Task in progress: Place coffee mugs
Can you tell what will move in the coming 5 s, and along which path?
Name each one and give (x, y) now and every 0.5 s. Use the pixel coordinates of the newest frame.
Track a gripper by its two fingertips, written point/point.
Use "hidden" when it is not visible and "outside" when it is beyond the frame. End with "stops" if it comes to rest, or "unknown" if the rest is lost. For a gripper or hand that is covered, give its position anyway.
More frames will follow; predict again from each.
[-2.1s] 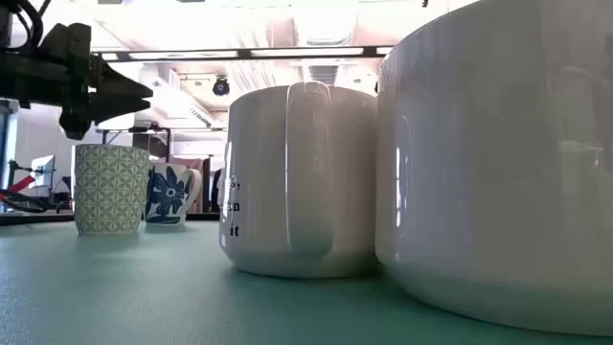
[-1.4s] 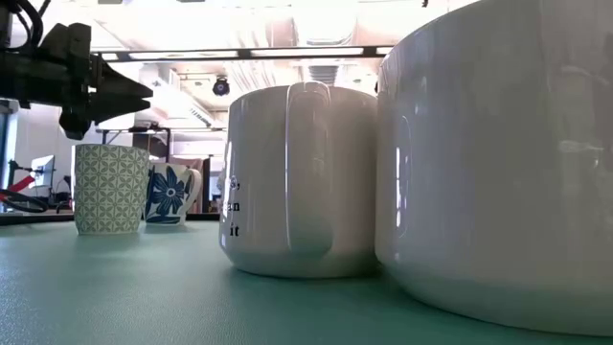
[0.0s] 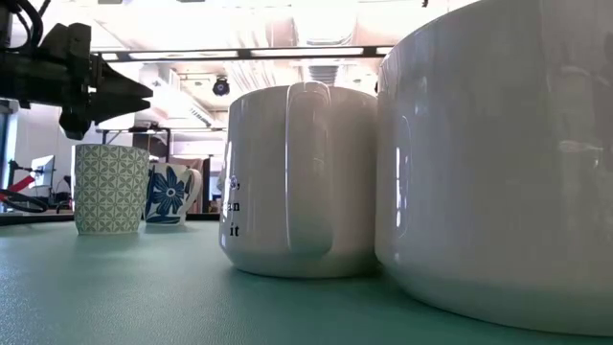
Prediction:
robot's right gripper: (450, 156)/(453, 168) (450, 156)/(453, 168) (450, 156)/(453, 168) (450, 156)/(453, 168) (450, 156)/(453, 168) (450, 156)/(453, 168) (450, 156)/(453, 168) (446, 139)/(452, 152) (447, 138)/(454, 152) (443, 135)/(453, 148) (481, 147)/(495, 163)

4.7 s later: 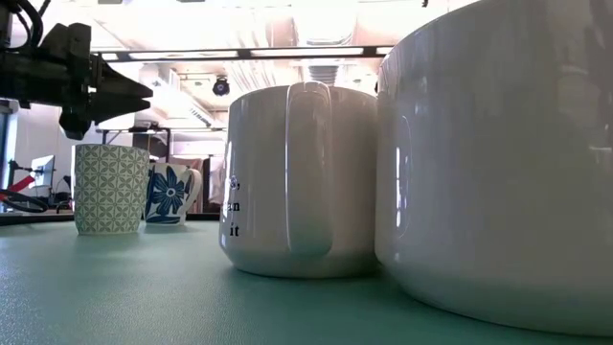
robot's right gripper: (461, 143)/(473, 154) (488, 155)/(504, 173) (519, 198)/(541, 211) (529, 210)/(548, 218) (553, 224)/(557, 225) (537, 191)/(538, 192) (491, 155)/(491, 155) (468, 178)/(468, 178) (448, 187)/(448, 187) (445, 192)/(445, 191) (425, 175)/(431, 175)

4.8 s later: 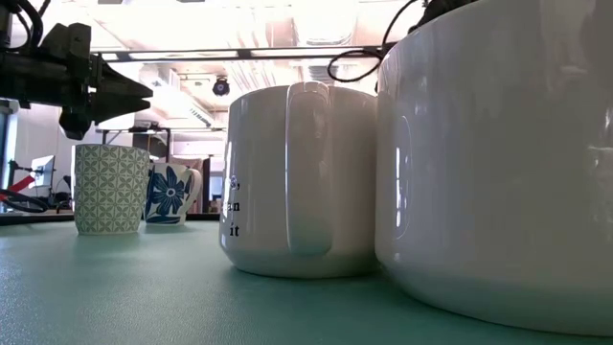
robot's right gripper: (436, 183)/(437, 183) (417, 174)/(425, 174) (412, 192)/(416, 192) (440, 180)/(440, 180) (439, 182)/(439, 182) (434, 194)/(433, 193) (434, 192)/(433, 192) (435, 193)/(435, 193) (429, 187)/(428, 186) (401, 178)/(407, 179) (396, 189)/(399, 189)

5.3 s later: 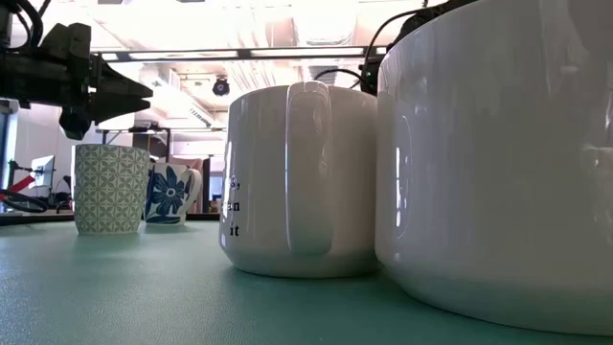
robot's right gripper: (420, 191)/(420, 191) (450, 179)/(450, 180) (462, 186)/(463, 186) (471, 192)/(472, 192) (478, 190)/(478, 190) (476, 190)/(481, 190) (453, 185)/(463, 185) (460, 186)/(461, 186) (471, 186)/(472, 186) stops

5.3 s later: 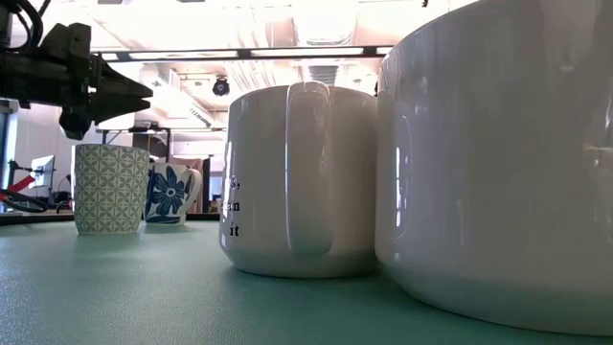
robot's right gripper: (467, 187)/(468, 187) (469, 171)/(477, 171) (464, 132)/(472, 133) (488, 114)/(494, 119) (575, 108)/(584, 114) outside outside outside outside outside (516, 141)/(516, 141)

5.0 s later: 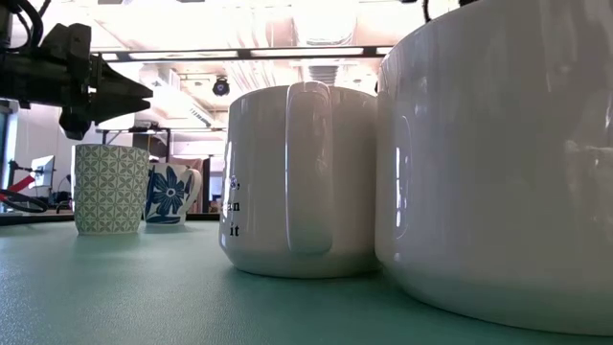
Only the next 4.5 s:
robot's right gripper: (516, 141)/(516, 141) (497, 141)/(497, 141) (501, 151)/(501, 151) (505, 159)/(505, 159) (510, 166)/(510, 166) (515, 175)/(515, 175) (518, 175)/(518, 175) (526, 171)/(526, 171) (526, 176)/(525, 176) (522, 176)/(522, 176)

